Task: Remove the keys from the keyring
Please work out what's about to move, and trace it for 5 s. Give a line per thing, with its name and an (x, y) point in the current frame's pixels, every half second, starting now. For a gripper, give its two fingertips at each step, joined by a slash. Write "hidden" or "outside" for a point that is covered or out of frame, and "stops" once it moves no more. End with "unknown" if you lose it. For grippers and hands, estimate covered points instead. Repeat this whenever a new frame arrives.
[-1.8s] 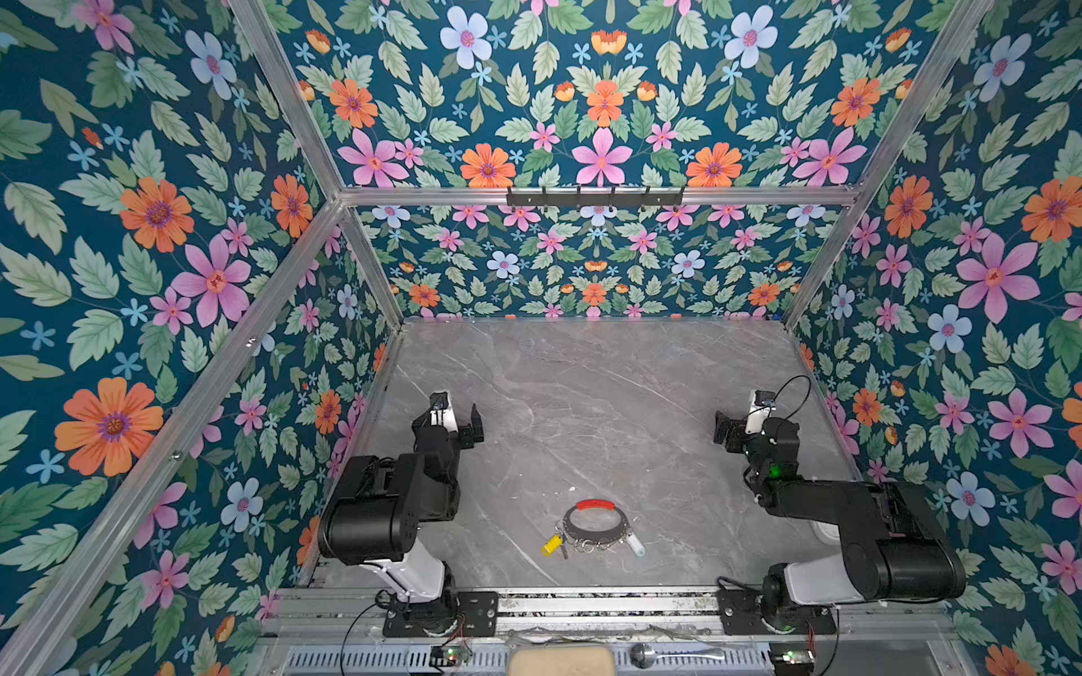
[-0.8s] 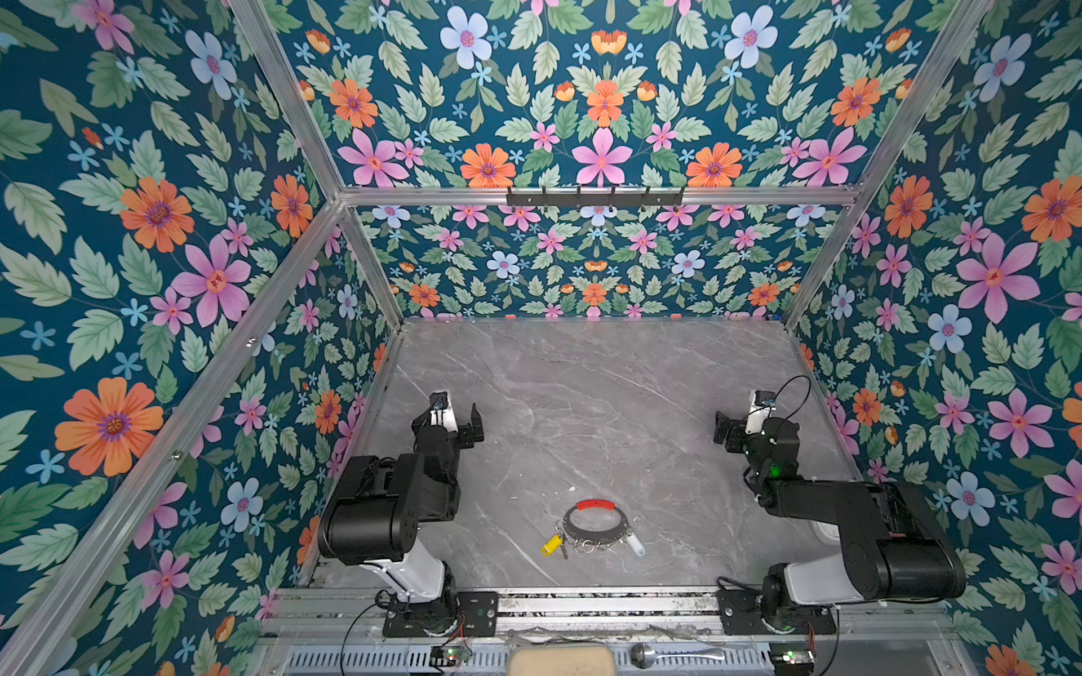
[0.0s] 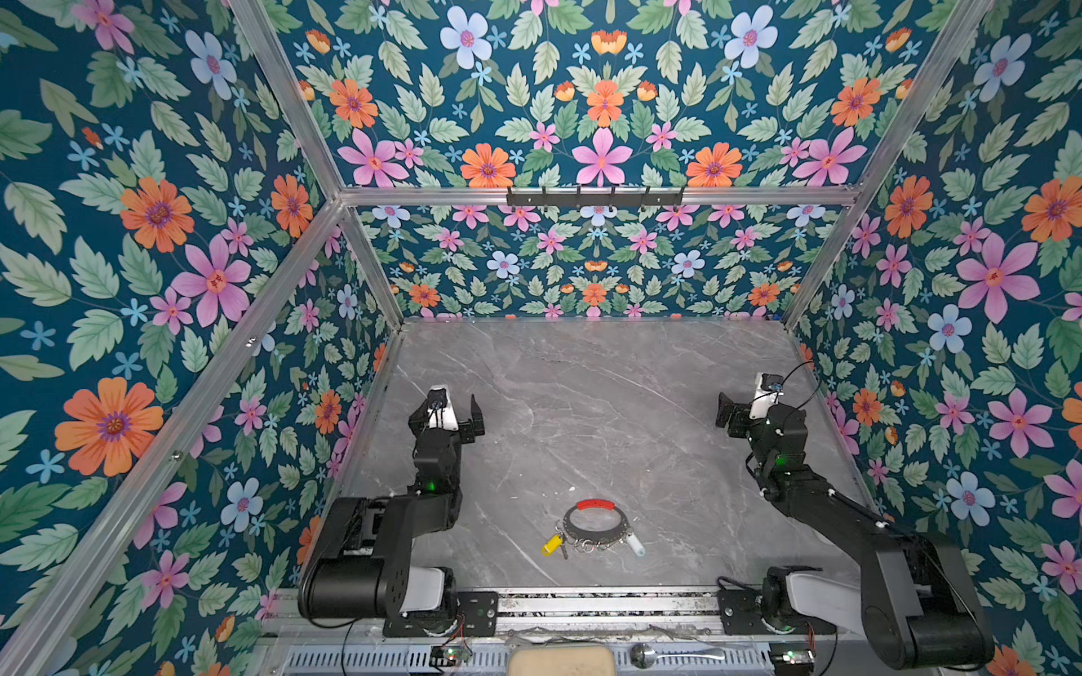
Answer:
metal keyring with red grip and keys: (595, 526) (595, 526) (595, 526) (595, 526) (595, 526) (595, 526) (594, 526) (591, 520) (590, 509) (605, 483) (614, 472)
robot's left gripper: (427, 401)/(470, 397) (407, 426)/(435, 395) (472, 432)/(495, 409) (505, 458)/(528, 446) (509, 460)/(531, 450) (511, 462)/(531, 453) (513, 462)/(532, 453) (515, 459)/(534, 451) (532, 436)/(550, 432) (572, 409)/(579, 412) (608, 422)/(608, 428)
robot's right gripper: (722, 396)/(763, 400) (719, 408)/(755, 427) (657, 465)/(684, 470) (625, 509)/(645, 500) (619, 525)/(633, 515) (620, 528)/(630, 520) (623, 525)/(628, 521) (626, 519)/(626, 519) (619, 490)/(619, 490) (628, 445)/(628, 445) (624, 441)/(624, 440)

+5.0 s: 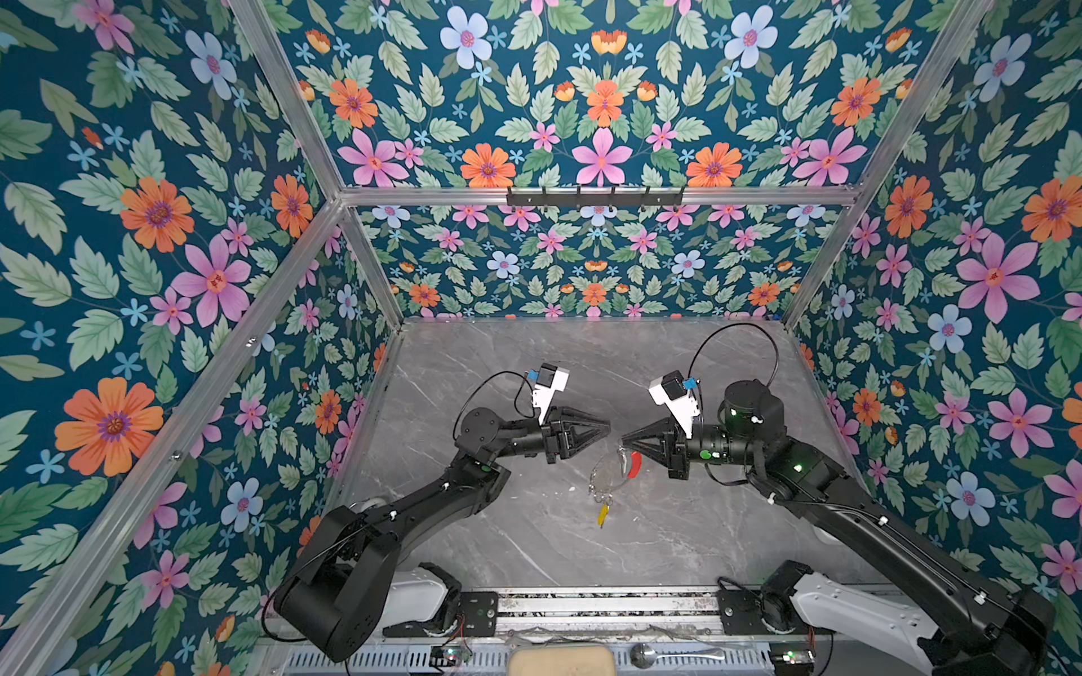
metal keyring with red grip and keys: (614, 472) (615, 468) (616, 464) (617, 460) (610, 450) (603, 443) (607, 448) (613, 457) (624, 463) (620, 468) (610, 457)
robot's left gripper: (608, 422)/(608, 428) (618, 437)/(616, 442) (620, 441)/(620, 441) (617, 431)/(617, 431) (609, 422)/(609, 422) (604, 417)/(604, 418) (604, 416)/(604, 416) (604, 410)/(608, 425) (618, 426)/(621, 434) (620, 437)/(621, 438) (610, 430)/(610, 430)
robot's right gripper: (624, 441)/(624, 440) (624, 436)/(624, 436) (622, 435)/(622, 435) (629, 429)/(635, 413) (629, 414)/(634, 400) (610, 417)/(610, 410) (611, 415)/(611, 414) (621, 427)/(622, 427) (627, 439)/(627, 438) (625, 438)/(626, 437) (625, 431)/(630, 412)

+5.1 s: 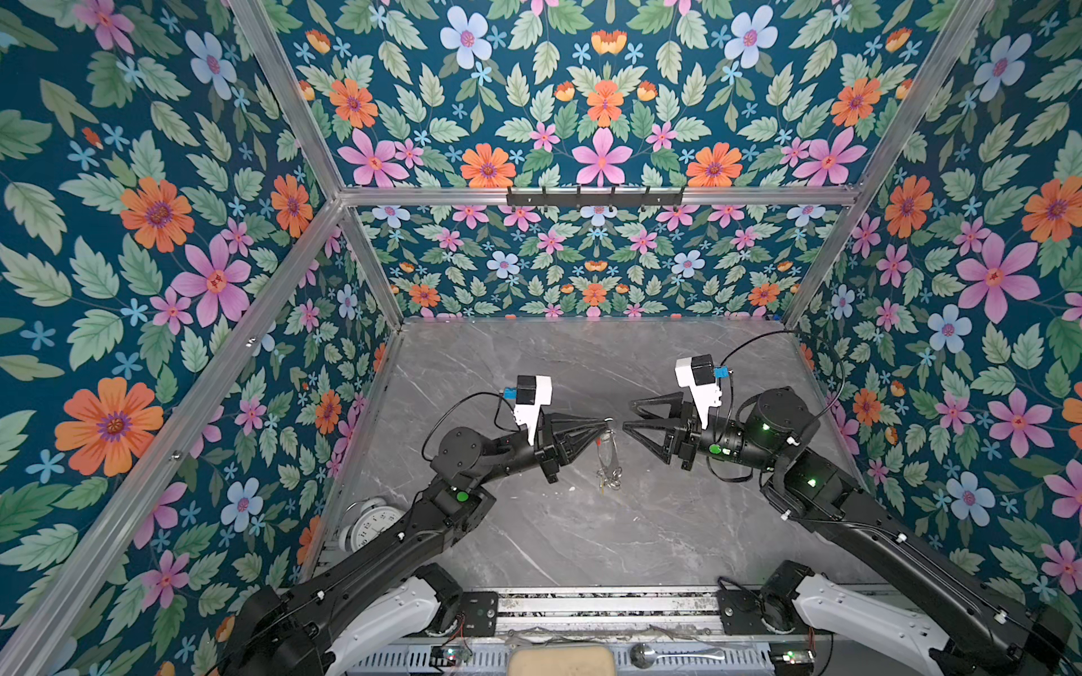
metal keyring with red grip and keys: (607, 455) (603, 439) (600, 440) (605, 448) (617, 461) (623, 465) (623, 465) (620, 465) (612, 451) (605, 431) (604, 430)
robot's left gripper: (606, 423)/(606, 424) (600, 413)/(600, 413) (598, 412)/(598, 412) (594, 402)/(597, 421) (611, 412)/(614, 426) (618, 429)/(619, 436) (620, 434)/(621, 437) (621, 437)/(621, 437) (608, 421)/(608, 421) (603, 403)/(603, 403) (604, 403)/(604, 403)
robot's right gripper: (624, 424)/(630, 406) (613, 407)/(614, 394) (606, 410)/(605, 407) (610, 417)/(610, 417) (622, 435)/(622, 435) (625, 434)/(625, 434) (624, 433)/(624, 432) (624, 433)/(624, 433) (629, 434)/(639, 406) (617, 434)/(624, 416) (614, 427)/(617, 420)

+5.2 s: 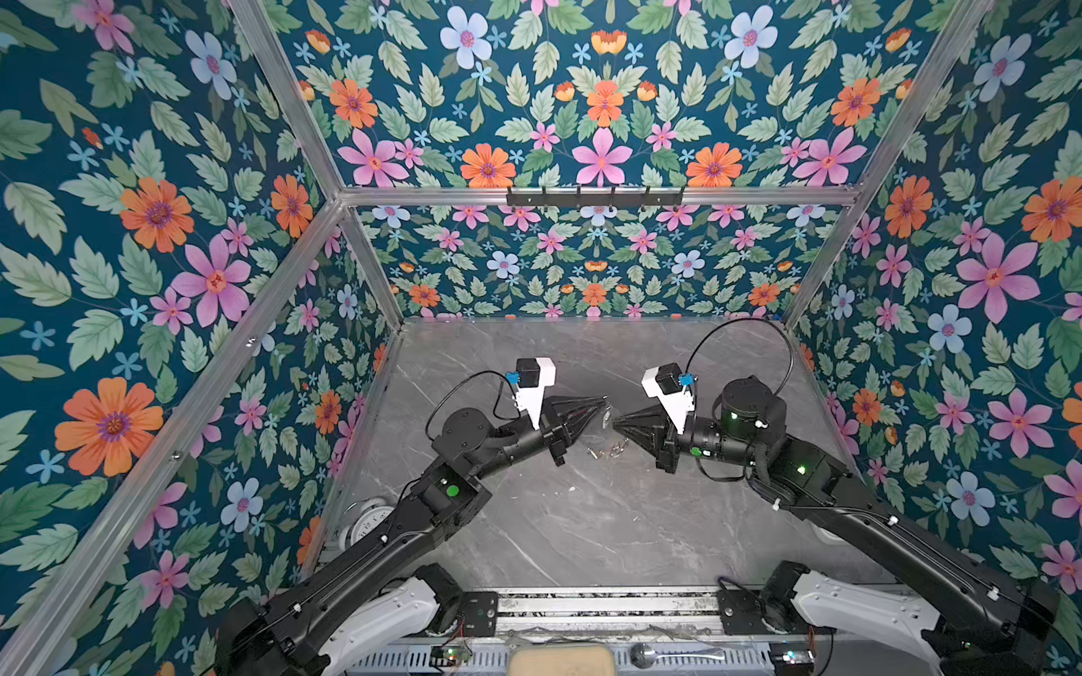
metal keyring with red grip and keys: (604, 429) (600, 431) (606, 438) (609, 448) (613, 440) (611, 442) (618, 455) stops
robot's left gripper: (605, 402)/(605, 402) (605, 398)/(605, 398) (605, 409)/(605, 409) (610, 417)/(610, 417) (612, 418)/(612, 418) (612, 419)/(612, 419) (608, 407)/(614, 425) (620, 416)/(622, 428) (625, 426)/(626, 430) stops
robot's right gripper: (614, 425)/(615, 422) (610, 425)/(610, 424) (632, 420)/(639, 402) (626, 414)/(624, 399) (620, 417)/(618, 411) (616, 418)/(616, 418) (627, 420)/(627, 420) stops

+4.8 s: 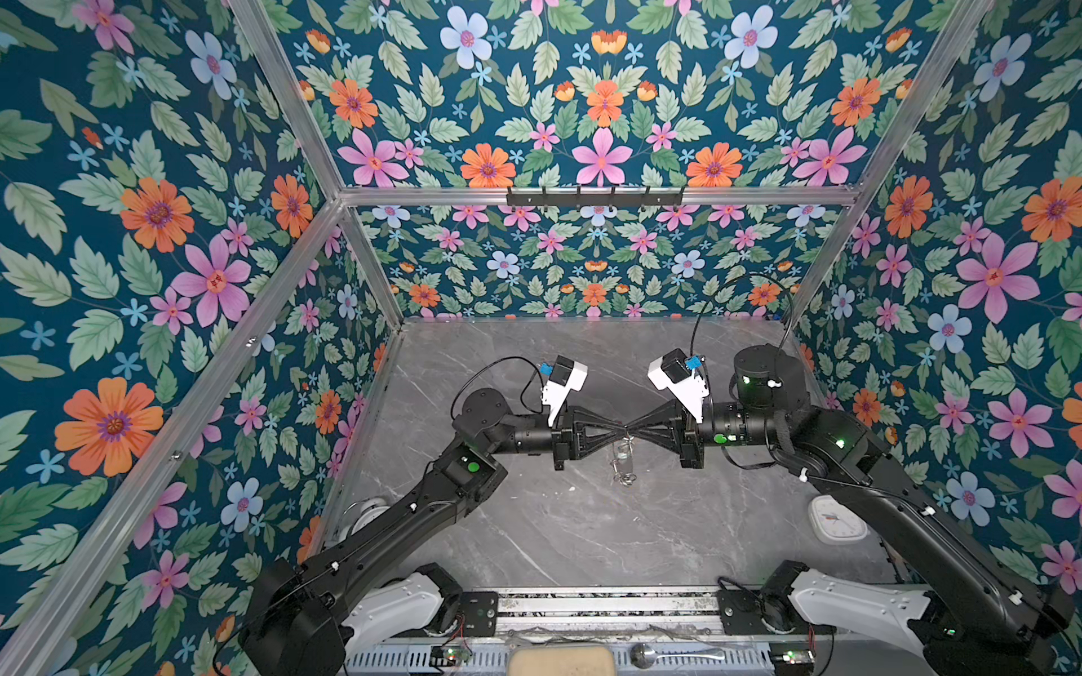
metal keyring with red grip and keys: (622, 458) (622, 456) (612, 443) (612, 436) (612, 441) (609, 448) (614, 451) stops
robot's left gripper: (626, 432)/(626, 432) (622, 429)/(622, 429) (613, 414)/(613, 414) (613, 411)/(613, 411) (612, 419)/(612, 419) (611, 421)/(611, 421) (615, 427)/(615, 427) stops
robot's right gripper: (629, 430)/(629, 429) (628, 433)/(633, 415) (640, 436)/(648, 414) (635, 433)/(643, 414) (633, 435)/(641, 417) (636, 432)/(643, 416) (632, 433)/(640, 416) (620, 443)/(627, 423) (619, 449)/(625, 428) (642, 426)/(645, 410) (628, 431)/(626, 422)

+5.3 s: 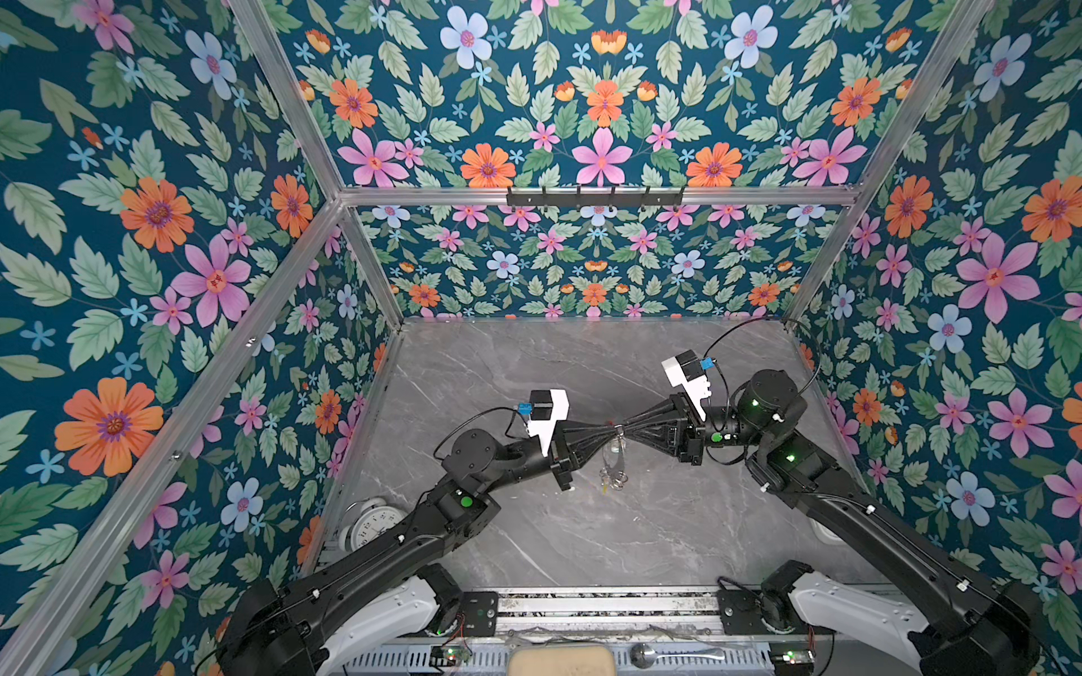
robot's left gripper: (616, 430)/(616, 430) (616, 428)/(617, 429) (608, 411)/(616, 428) (621, 422)/(624, 433) (624, 429)/(625, 441) (628, 433)/(628, 437) (630, 436)/(630, 439) (630, 438)/(630, 438) (623, 418)/(623, 418) (621, 418)/(621, 418) (615, 403)/(615, 403)
robot's right gripper: (624, 431)/(623, 426) (624, 430)/(624, 429) (630, 433)/(630, 433) (632, 438)/(632, 437) (634, 435)/(634, 435) (635, 436)/(635, 436) (634, 437)/(634, 436) (636, 438)/(637, 422) (637, 424)/(644, 405) (629, 438)/(634, 416) (636, 436)/(644, 416)

